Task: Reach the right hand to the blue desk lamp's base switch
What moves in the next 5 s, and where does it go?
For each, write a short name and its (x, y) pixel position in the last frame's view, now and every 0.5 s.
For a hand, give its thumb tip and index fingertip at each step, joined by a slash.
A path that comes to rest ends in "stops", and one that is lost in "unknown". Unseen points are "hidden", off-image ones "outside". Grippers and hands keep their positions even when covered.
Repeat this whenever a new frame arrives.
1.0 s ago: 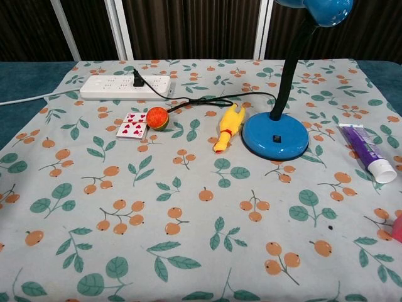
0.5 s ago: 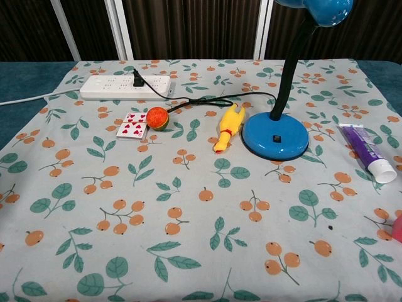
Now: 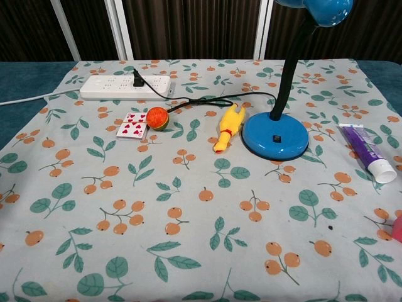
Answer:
five-fingered robot hand: outside outside (362, 157)/(328, 101) (316, 162)/(285, 123) (310, 170)/(282, 133) (306, 171)/(278, 133) (305, 173)/(275, 138) (306, 175)/(275, 139) (319, 171)/(286, 130) (376, 159)/(334, 99) outside

